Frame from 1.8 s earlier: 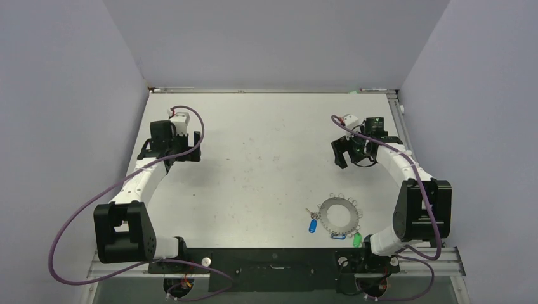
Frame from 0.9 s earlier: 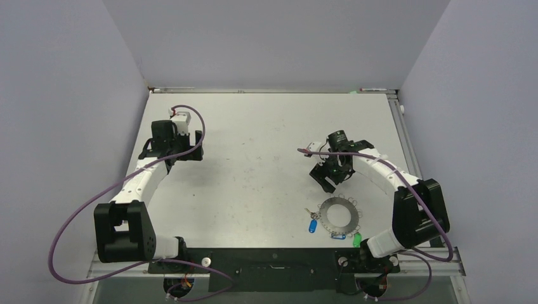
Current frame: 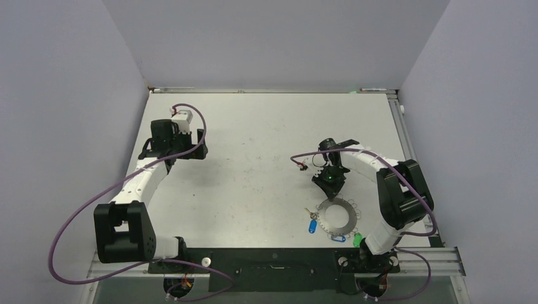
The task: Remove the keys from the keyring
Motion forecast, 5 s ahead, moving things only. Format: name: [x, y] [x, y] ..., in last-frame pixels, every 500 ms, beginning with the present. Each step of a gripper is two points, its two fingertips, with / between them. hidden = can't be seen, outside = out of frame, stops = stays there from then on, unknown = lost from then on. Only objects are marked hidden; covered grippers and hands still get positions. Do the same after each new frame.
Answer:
perforated metal keyring disc: [337, 217] [316, 179] [294, 152] [285, 147] [280, 146] [278, 147] [275, 136] [272, 127] [272, 126] [273, 122] [276, 115]
key with solid blue tag: [312, 222] [294, 192] [283, 169] [275, 164] [268, 161] [267, 164] [262, 157] [257, 150] [255, 152] [255, 148] [258, 139]
key with blue label tag: [338, 238] [315, 206] [289, 172] [281, 165] [276, 161] [277, 171] [278, 161] [279, 151] [271, 156] [265, 155] [268, 145]
key with green tag: [357, 239] [336, 197] [299, 154] [293, 154] [286, 152] [289, 160] [295, 152] [298, 145] [292, 147] [291, 144] [295, 137]
robot's left gripper: [185, 148]/[207, 150] [206, 143]/[223, 148] [231, 137]/[243, 143] [260, 135]/[272, 147] [272, 139]/[281, 147] [276, 144]/[276, 144] [263, 129]/[264, 129] [263, 124]/[263, 125] [263, 124]/[263, 124] [245, 114]/[248, 118] [232, 122]/[241, 125]
robot's right gripper: [330, 199]/[331, 198] [311, 161]/[312, 160] [294, 146]/[296, 144] [286, 136]/[288, 135] [279, 136]/[280, 134] [274, 135]/[282, 128] [290, 123]/[305, 113] [273, 131]/[280, 125] [270, 133]/[270, 132] [272, 126]/[273, 125] [276, 117]/[276, 117]

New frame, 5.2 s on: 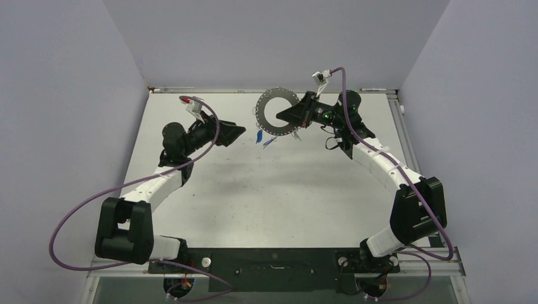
perforated metal keyring disc: [278, 112] [279, 110] [279, 110] [279, 109] [279, 108] [280, 108] [280, 113] [289, 123] [291, 144] [290, 162] [280, 179]
key with solid blue tag: [259, 135] [260, 132] [260, 132] [260, 131] [261, 129] [261, 129] [258, 129] [261, 135] [260, 151] [262, 165] [264, 176]
key with blue label tag: [269, 142] [274, 142] [273, 141] [274, 140] [274, 139] [273, 138] [277, 144] [286, 152] [287, 172] [283, 186] [277, 186]
key with green tag: [296, 134] [292, 136] [293, 135] [293, 134] [293, 133] [293, 133] [293, 137] [299, 144] [301, 165] [301, 181] [295, 190]
robot's left gripper: [236, 123]/[245, 127] [253, 130]/[261, 137] [257, 131]/[266, 137] [255, 126]/[267, 133] [255, 125]/[264, 129] [256, 124]/[266, 130] [260, 126]/[263, 128] [264, 135]/[265, 136] [260, 149]/[261, 150] [260, 168]/[260, 169] [258, 179]/[258, 180]
robot's right gripper: [276, 116]/[277, 115] [276, 114]/[277, 114] [276, 114]/[277, 113] [276, 113]/[277, 113] [277, 112]/[278, 112] [277, 112]/[278, 112] [277, 115]/[278, 115] [285, 120]/[286, 121] [289, 144]/[290, 144] [289, 165]/[291, 166] [289, 175]/[297, 178]

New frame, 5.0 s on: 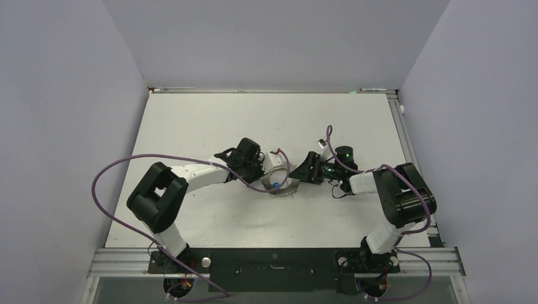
perforated metal keyring disc: [280, 179] [278, 177] [277, 175] [271, 168] [271, 168] [262, 187] [258, 196] [257, 200] [256, 204] [264, 198] [263, 195]
key with solid blue tag: [264, 176] [264, 173] [263, 170] [262, 159] [260, 152] [260, 166] [259, 173] [256, 176] [254, 178] [252, 173] [252, 171]
key with blue label tag: [277, 186] [275, 185] [273, 185] [267, 185] [274, 191] [250, 206] [244, 212] [246, 215] [249, 217] [254, 196] [250, 201]
key with green tag: [295, 190] [297, 187] [299, 185] [288, 187] [277, 187] [252, 206] [249, 210] [256, 208] [262, 206] [251, 200] [250, 208]
robot's left gripper: [258, 178]/[258, 179] [255, 176]/[256, 178] [254, 173]/[254, 174] [256, 157]/[256, 158] [264, 149]/[264, 150] [266, 172]/[265, 173] [267, 181]/[266, 181] [264, 185]/[263, 186] [258, 182]/[258, 183] [256, 177]/[255, 177] [257, 173]/[256, 174]
robot's right gripper: [289, 175]/[297, 178] [297, 160]/[306, 159] [299, 154]/[307, 154] [297, 153]/[304, 152] [298, 152]/[304, 146] [298, 153]/[303, 143] [288, 157]/[291, 145] [277, 182]/[278, 169] [279, 175]/[280, 164] [275, 176]/[278, 173] [262, 180]/[263, 178]

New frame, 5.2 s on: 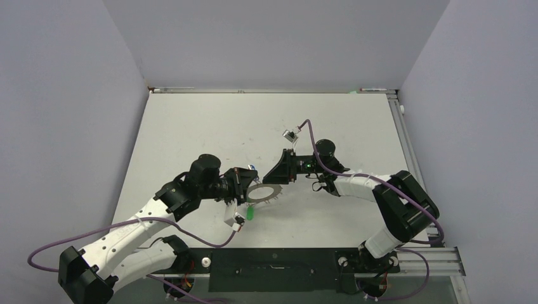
key with blue label tag: [248, 204] [248, 200] [249, 197] [250, 196] [250, 196] [250, 196] [250, 195] [250, 194] [249, 193] stops
key with green tag: [250, 212] [248, 206] [249, 202] [250, 200] [248, 201] [248, 202] [249, 200] [249, 196] [249, 196] [245, 198] [244, 196]

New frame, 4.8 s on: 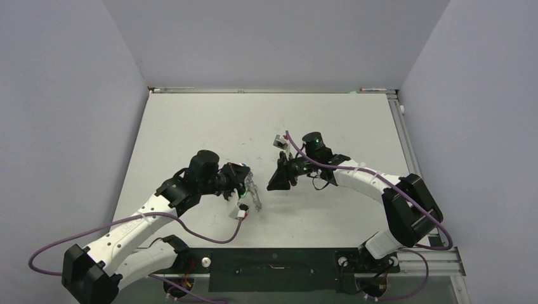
perforated metal keyring disc: [253, 191] [254, 192] [256, 192] [258, 190] [259, 184] [255, 183] [251, 187] [250, 184] [245, 181] stops
key with blue label tag: [245, 191] [245, 194] [243, 196] [241, 196] [243, 194] [239, 196] [239, 200] [247, 197] [240, 197] stops
key with green tag: [244, 196] [243, 197] [241, 200] [239, 202] [242, 201] [241, 205] [242, 208] [243, 201] [239, 201] [238, 207] [239, 207]
robot's left gripper: [250, 170]/[249, 171] [249, 169]/[248, 170] [248, 169]/[248, 170] [252, 172]/[251, 173] [250, 166]/[249, 167] [247, 167]/[246, 168] [246, 169]/[246, 171] [245, 169]/[245, 170] [240, 164]/[239, 165] stops
robot's right gripper: [267, 188]/[268, 184] [268, 185]/[272, 177] [268, 169]/[271, 160] [266, 170]/[268, 158] [270, 169]/[273, 159] [270, 168]/[272, 161] [265, 180]/[265, 175] [259, 175]/[261, 167] [258, 176]/[261, 167] [252, 172]/[255, 162] [249, 176]/[252, 165]

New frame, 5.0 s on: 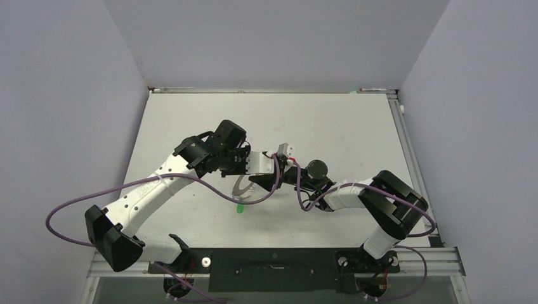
perforated metal keyring disc: [245, 185] [244, 184] [245, 184] [249, 183] [248, 183] [248, 183] [249, 183] [249, 180] [250, 178] [250, 179] [256, 186]
key with green tag: [240, 207] [240, 204] [244, 207] [253, 208] [251, 207] [252, 208] [254, 208] [251, 204] [247, 201] [238, 202] [236, 202]
robot's left gripper: [240, 166]/[240, 167] [241, 166]/[241, 167] [242, 166]/[242, 168] [243, 167]/[243, 168] [235, 169]/[235, 171] [237, 175]/[237, 176] [239, 177]/[239, 179] [241, 170]/[241, 172] [241, 158]/[241, 160] [241, 164]/[241, 165] [246, 169]/[246, 170]
robot's right gripper: [249, 176]/[252, 166] [246, 177]/[249, 168] [245, 174]/[247, 166] [245, 171]/[246, 169] [245, 171]/[246, 169] [246, 170]/[247, 168] [247, 169]/[248, 167] [246, 170]/[247, 168] [244, 172]/[248, 161] [255, 159]/[260, 142] [256, 170]/[258, 153]

